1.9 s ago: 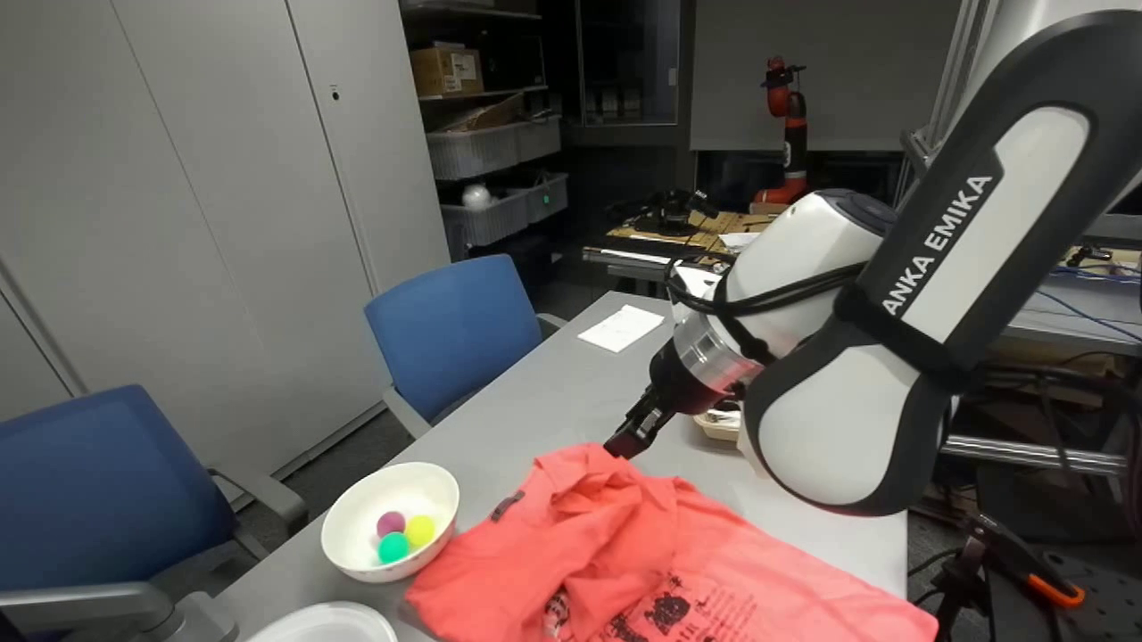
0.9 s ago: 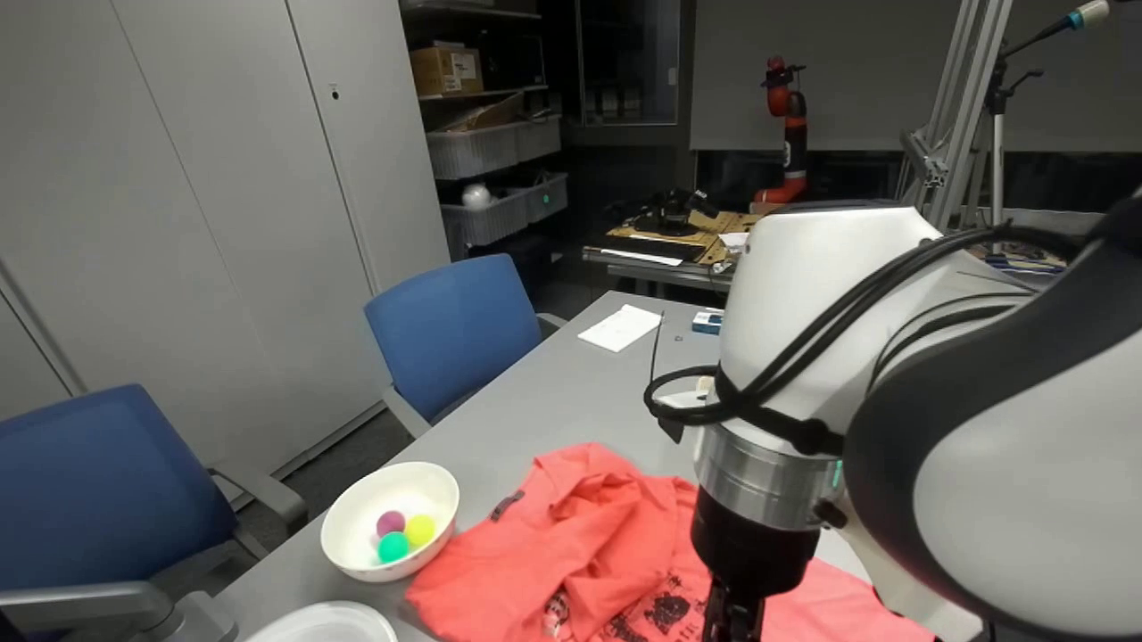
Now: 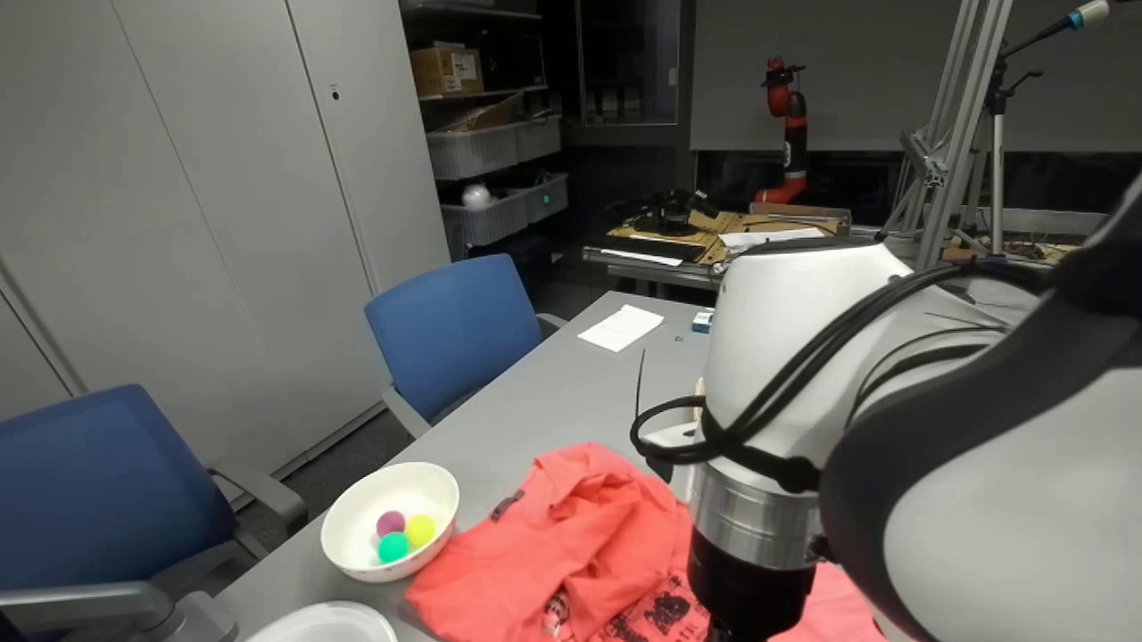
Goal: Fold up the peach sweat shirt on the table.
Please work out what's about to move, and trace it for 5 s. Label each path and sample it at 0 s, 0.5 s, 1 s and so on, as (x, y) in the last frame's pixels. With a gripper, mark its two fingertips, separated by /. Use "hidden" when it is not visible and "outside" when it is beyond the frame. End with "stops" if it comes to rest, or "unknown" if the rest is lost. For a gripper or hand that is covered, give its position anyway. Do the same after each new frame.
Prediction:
peach sweatshirt: (639, 572) (639, 572) (639, 572) (639, 572) (639, 572) (638, 572) (634, 572) (622, 572) (607, 569) (590, 562) (591, 564)
gripper: outside outside outside outside outside outside outside outside (517, 584)/(518, 589) (453, 529)/(453, 533) (453, 550)/(441, 603)

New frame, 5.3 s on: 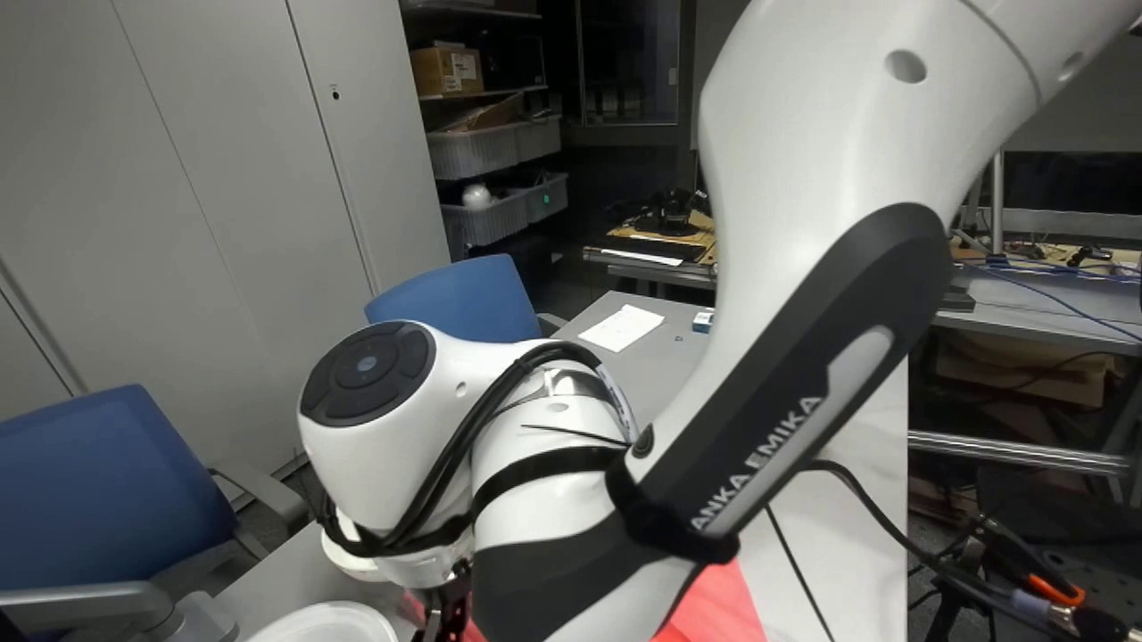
peach sweatshirt: (592, 565) (592, 565) (592, 565) (592, 565) (592, 565) (592, 565) (592, 565) (588, 562) (574, 556) (558, 550) (557, 548)
gripper: (475, 562)/outside (565, 562)/outside (677, 571)/outside (735, 625)/outside outside outside outside outside (590, 493)/(590, 495) (546, 431)/(546, 432) (543, 433)/(543, 434)

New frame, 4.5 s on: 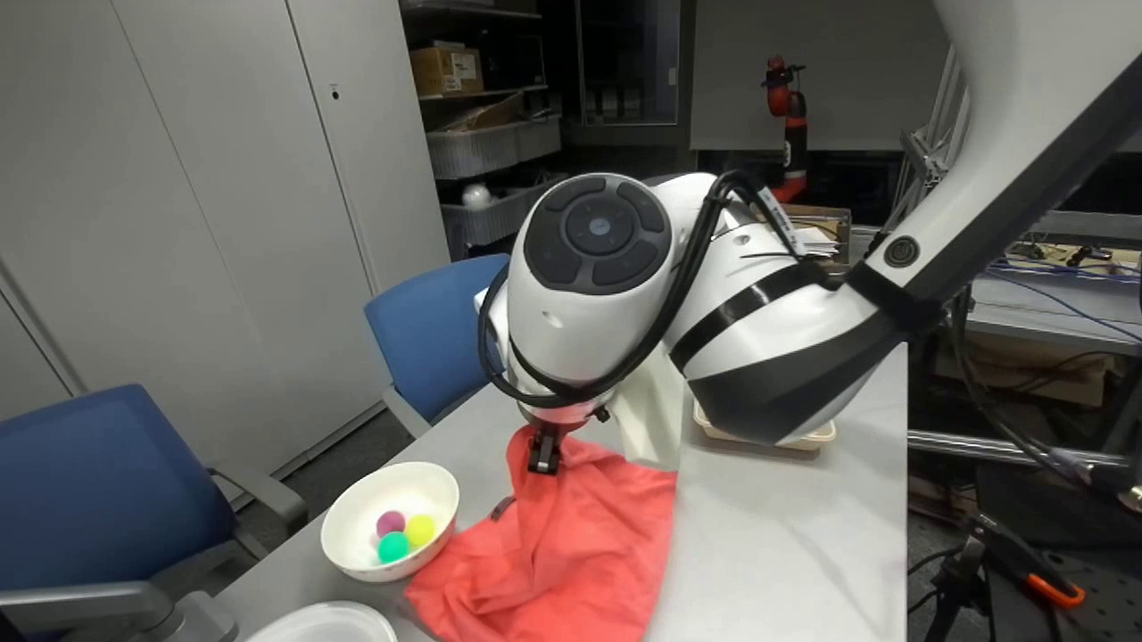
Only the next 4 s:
gripper: (546, 432)/(545, 433) (543, 433)/(543, 434) (550, 396)/(550, 398) (556, 383)/(553, 390) (560, 364)/(539, 405) (580, 330)/(544, 386) (604, 311)/(553, 365) (663, 334)/(596, 385) (736, 365)/(664, 420)

